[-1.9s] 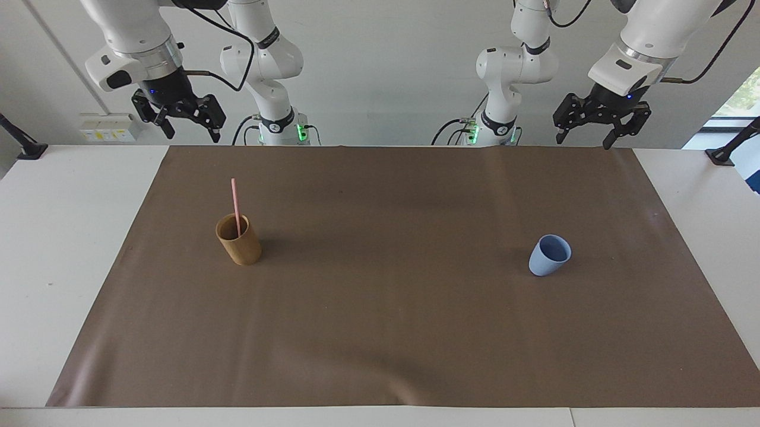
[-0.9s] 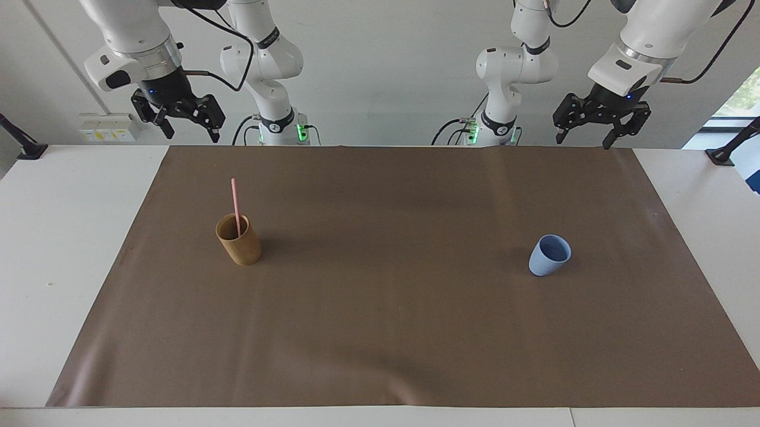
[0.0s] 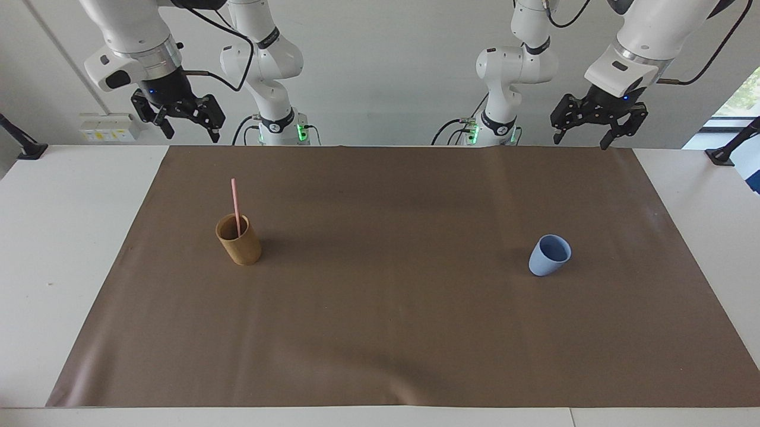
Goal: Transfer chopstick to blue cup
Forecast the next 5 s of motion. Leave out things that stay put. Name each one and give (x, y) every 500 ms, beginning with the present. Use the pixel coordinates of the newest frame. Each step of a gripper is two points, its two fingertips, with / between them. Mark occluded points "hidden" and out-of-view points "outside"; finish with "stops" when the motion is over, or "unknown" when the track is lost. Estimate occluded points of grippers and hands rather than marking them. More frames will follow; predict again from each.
blue cup: (550, 255) (550, 255) (550, 255) (550, 255) (550, 255) (550, 255) (550, 255) (549, 255) (520, 253) (436, 236) (401, 221)
robot's left gripper: (559, 141)/(603, 146) (556, 140)/(599, 144) (556, 139)/(599, 144) (556, 139)/(599, 144) (553, 164)/(595, 168) (569, 209)/(608, 213) (561, 246)/(598, 250) (557, 256)/(573, 258) (533, 257)/(535, 257) (445, 236)/(446, 236) (404, 218)/(407, 218)

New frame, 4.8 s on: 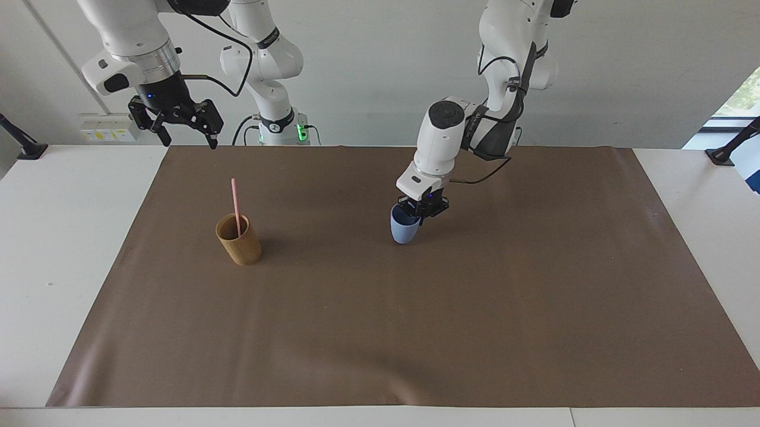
pink chopstick: (237, 217) (237, 217) (237, 217) (237, 217) (237, 217) (237, 217) (234, 208) (239, 191) (273, 176) (342, 160) (390, 165)
robot's left gripper: (417, 224)/(418, 224) (398, 217)/(412, 218) (416, 202)/(450, 203) (490, 183)/(528, 185) (563, 146)/(607, 149) (564, 140)/(608, 143) (563, 136)/(606, 140) (568, 137)/(611, 140) stops
robot's right gripper: (170, 143)/(213, 146) (184, 159)/(225, 161) (205, 186)/(242, 187) (215, 193)/(250, 194) (227, 196)/(246, 196) (235, 197)/(238, 197) (231, 185)/(235, 185) (228, 160)/(232, 161) (279, 143)/(282, 143) (347, 126)/(350, 127) (399, 132)/(401, 133)

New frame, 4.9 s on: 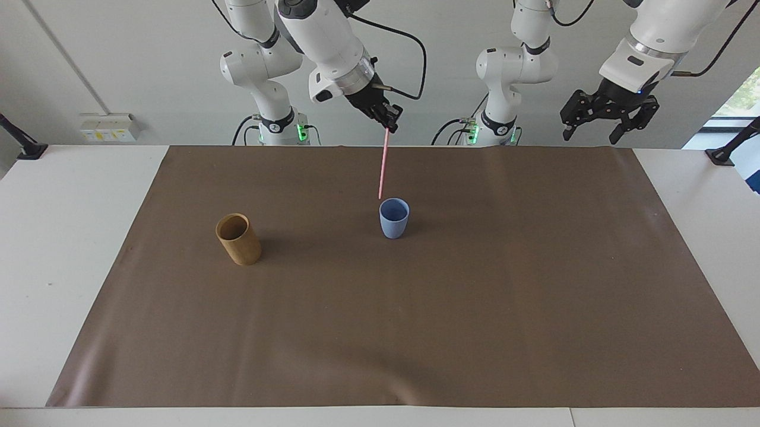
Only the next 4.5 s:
pink chopstick: (384, 160) (406, 177) (398, 183) (396, 189) (401, 195) stops
robot's right gripper: (391, 128)/(394, 129) (416, 150)/(418, 151) (408, 148)/(410, 149) (404, 157)/(407, 158) (392, 151)/(412, 165) (339, 152)/(373, 159) (248, 165)/(286, 169) (192, 141)/(233, 146) (180, 136)/(222, 141) (178, 141)/(220, 146)

